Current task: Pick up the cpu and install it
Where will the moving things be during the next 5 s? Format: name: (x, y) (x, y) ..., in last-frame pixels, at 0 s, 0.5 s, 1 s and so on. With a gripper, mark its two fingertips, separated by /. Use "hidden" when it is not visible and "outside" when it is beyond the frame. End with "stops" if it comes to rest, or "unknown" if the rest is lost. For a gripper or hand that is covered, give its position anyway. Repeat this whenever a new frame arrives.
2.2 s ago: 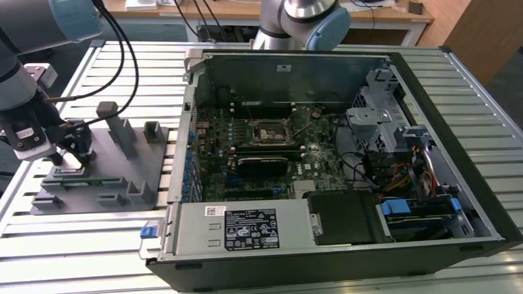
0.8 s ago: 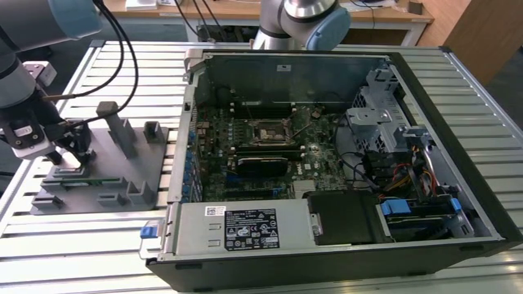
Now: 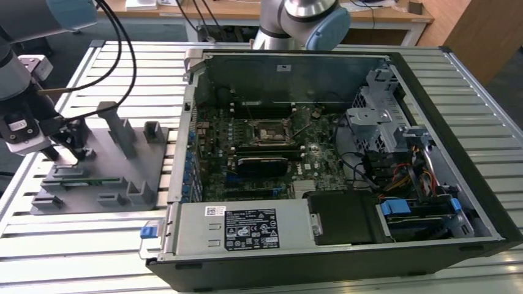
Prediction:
square silver CPU: (66, 159) (64, 157) (62, 155) (61, 154) (60, 152) (58, 150) (56, 148) (54, 146) (53, 144) (50, 142) (48, 139)
gripper: (83, 161)/(60, 161) (81, 158)/(58, 159) (80, 157)/(56, 157) (78, 155)/(55, 156) (77, 154)/(54, 155) (76, 153)/(53, 153) (75, 151)/(51, 152) (73, 149)/(49, 149) (72, 147)/(48, 148) (70, 145)/(46, 146) (68, 142)/(43, 143)

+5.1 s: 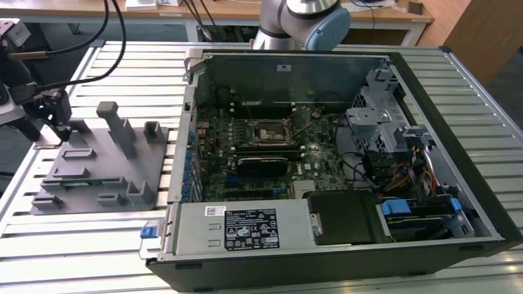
square silver CPU: (47, 139) (45, 136) (43, 134) (40, 131) (36, 127) (33, 123) (29, 119) (25, 115) (22, 111) (18, 108) (14, 103)
gripper: (68, 142)/(43, 142) (66, 139)/(40, 140) (64, 136)/(38, 137) (61, 133)/(36, 134) (59, 130)/(33, 130) (56, 126)/(29, 127) (53, 122)/(26, 123) (50, 118)/(23, 119) (48, 115)/(20, 116) (45, 111)/(17, 112) (41, 107)/(13, 107)

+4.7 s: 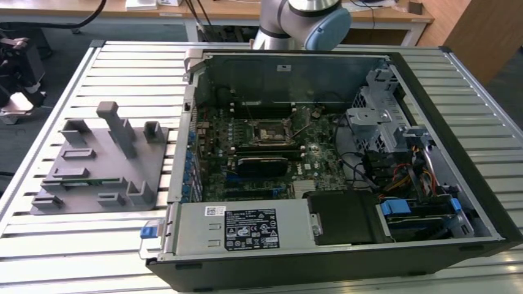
square silver CPU: (16, 105) (12, 101) (8, 97) (5, 91) (1, 85) (0, 78) (0, 76) (3, 74) (13, 74) (22, 74) (35, 74)
gripper: (44, 110)/(15, 110) (40, 105)/(11, 106) (37, 101)/(8, 102) (34, 96)/(3, 97) (30, 91)/outside (25, 84)/outside (23, 80)/outside (28, 80)/outside (38, 80)/(7, 81) (50, 80)/(19, 81) (63, 80)/(32, 81)

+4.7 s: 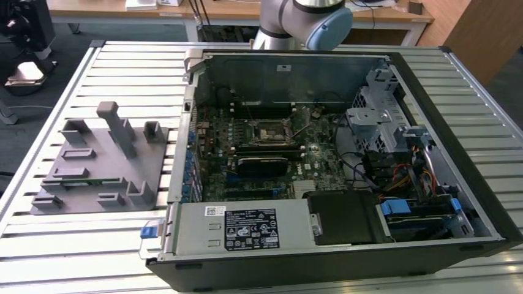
square silver CPU: (26, 74) (42, 74) (57, 74) (69, 74) (86, 74) (100, 74) (114, 74) (127, 74) (141, 73) (156, 73) (169, 73)
gripper: (55, 80)/(24, 81) (69, 80)/(38, 81) (82, 80)/(51, 81) (95, 80)/(64, 81) (108, 80)/(78, 80) (121, 80)/(91, 80) (135, 80)/(105, 80) (149, 80)/(119, 80) (162, 79)/(132, 80) (174, 79)/(145, 80) (186, 79)/(157, 80)

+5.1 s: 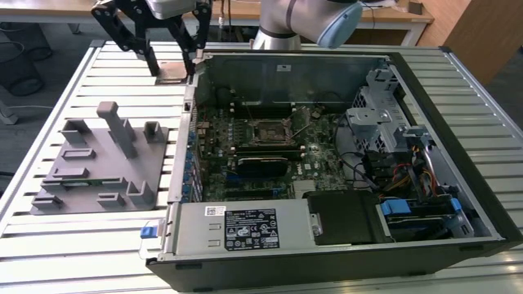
square silver CPU: (172, 73) (185, 71) (199, 69) (208, 68) (216, 66) (225, 65) (234, 63) (243, 62) (252, 62) (260, 61) (269, 61)
gripper: (189, 79)/(160, 80) (203, 78)/(174, 79) (215, 76)/(187, 76) (226, 74)/(198, 74) (235, 72)/(207, 73) (241, 71)/(214, 71) (249, 69)/(222, 70) (256, 69)/(230, 69) (265, 69)/(238, 69) (273, 69)/(246, 69) (281, 69)/(255, 69)

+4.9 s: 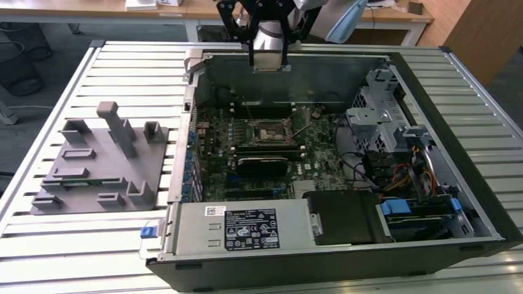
square silver CPU: (267, 61) (275, 62) (280, 62) stops
gripper: (279, 69)/(253, 69) (288, 69)/(261, 69) (293, 69)/(267, 69) (295, 69)/(268, 69) (295, 69)/(269, 69) (295, 69)/(269, 69) (295, 70)/(269, 69) (295, 71)/(269, 69) (295, 72)/(269, 69) stops

